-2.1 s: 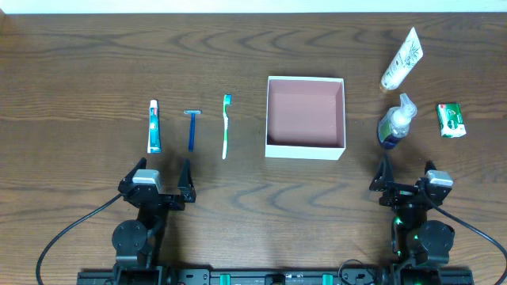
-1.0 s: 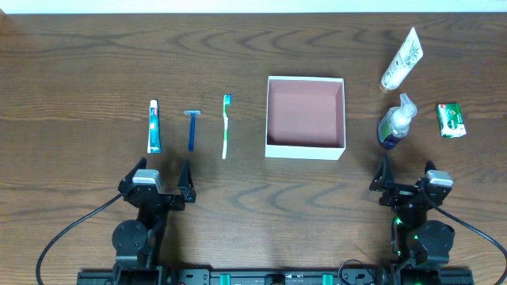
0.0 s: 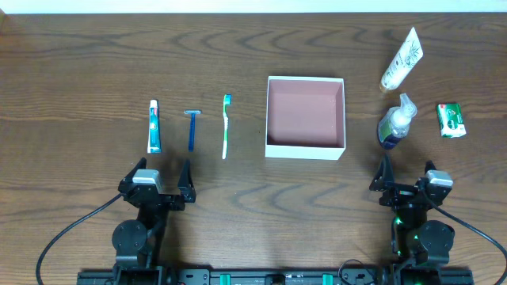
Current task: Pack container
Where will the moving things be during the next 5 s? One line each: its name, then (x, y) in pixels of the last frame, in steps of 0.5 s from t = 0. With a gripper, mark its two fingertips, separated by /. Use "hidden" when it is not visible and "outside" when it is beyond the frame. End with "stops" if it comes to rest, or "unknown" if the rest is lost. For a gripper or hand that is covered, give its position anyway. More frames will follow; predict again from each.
left gripper: (144, 158)/(188, 159) (145, 157)/(188, 159) (153, 156)/(195, 162) (162, 140)/(201, 158) (173, 118)/(207, 151) (196, 103)/(226, 136) (204, 112)/(238, 123) (196, 115)/(232, 117) (179, 113)/(214, 113) (150, 114)/(184, 112) (144, 119)/(177, 116)

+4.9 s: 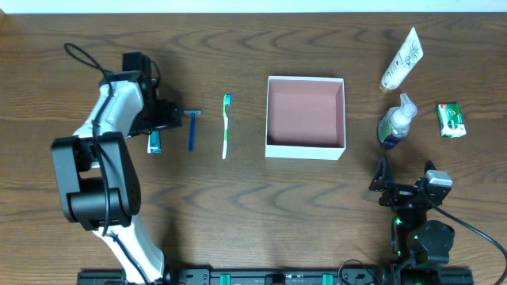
teal toothpaste tube: (154, 127) (154, 127) (154, 127) (154, 127) (153, 126) (153, 126) (153, 99) (236, 91) (276, 104) (280, 116) (280, 125)
left gripper: (146, 119)/(180, 116) (140, 120)/(173, 117) (140, 120)/(173, 117) (142, 123)/(172, 119) (144, 122)/(166, 119) (147, 121)/(160, 119) (147, 99)/(159, 97) (229, 95)/(242, 96) (270, 108)/(283, 109) (274, 113)/(292, 115) (263, 113)/(286, 115)

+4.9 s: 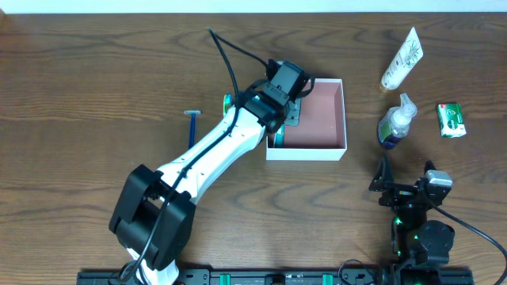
green and white toothbrush: (226, 127) (226, 127) (226, 127) (226, 127) (226, 127) (226, 127) (226, 127) (225, 127) (237, 118) (270, 96) (283, 94)
left gripper: (273, 115)/(295, 117) (223, 106)/(250, 108) (196, 117)/(223, 119) (213, 127)/(238, 129) (215, 128)/(240, 130) (216, 129)/(241, 130) (217, 130)/(239, 131) (219, 129)/(233, 130) (234, 123)/(242, 124) (265, 108)/(275, 109) (279, 107)/(288, 108)

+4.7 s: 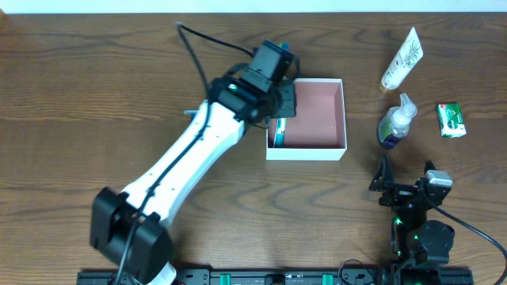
green and white toothbrush: (283, 87) (283, 99) (284, 112) (282, 112) (281, 112) (281, 114) (292, 119) (306, 124) stops
left gripper: (278, 101)/(288, 103) (279, 110)/(288, 112) (280, 120)/(288, 121) (277, 120)/(286, 122) (277, 121)/(286, 123) (275, 122)/(287, 125) (274, 120)/(294, 124) (274, 116)/(299, 121) (212, 97)/(238, 100) (180, 123)/(205, 123) (181, 126)/(206, 126)

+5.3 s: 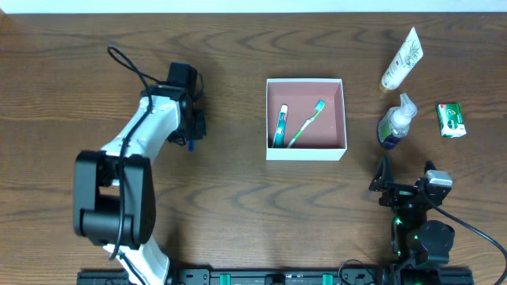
blue razor: (192, 130) (192, 130) (192, 130) (192, 130) (192, 130) (195, 125) (209, 99) hidden hidden hidden hidden
left gripper: (180, 127)/(204, 127) (181, 129)/(205, 130) (182, 129)/(206, 130) (182, 129)/(206, 130) (184, 129)/(203, 130) (191, 125)/(199, 126) (204, 102)/(214, 103) (254, 104)/(264, 105) (282, 114)/(291, 117) (277, 117)/(288, 120) (273, 117)/(288, 121)

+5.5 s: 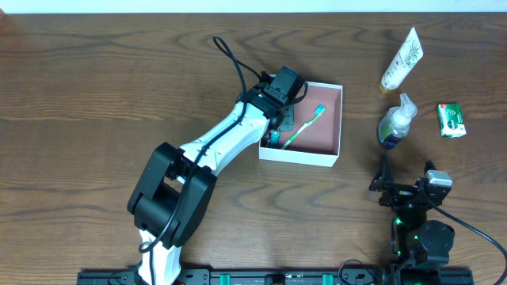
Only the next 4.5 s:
left gripper: (269, 118)/(288, 123) (267, 116)/(291, 120) (248, 110)/(274, 116) (249, 114)/(274, 120) (250, 117)/(274, 123) (253, 119)/(273, 123) (259, 119)/(267, 120) stops

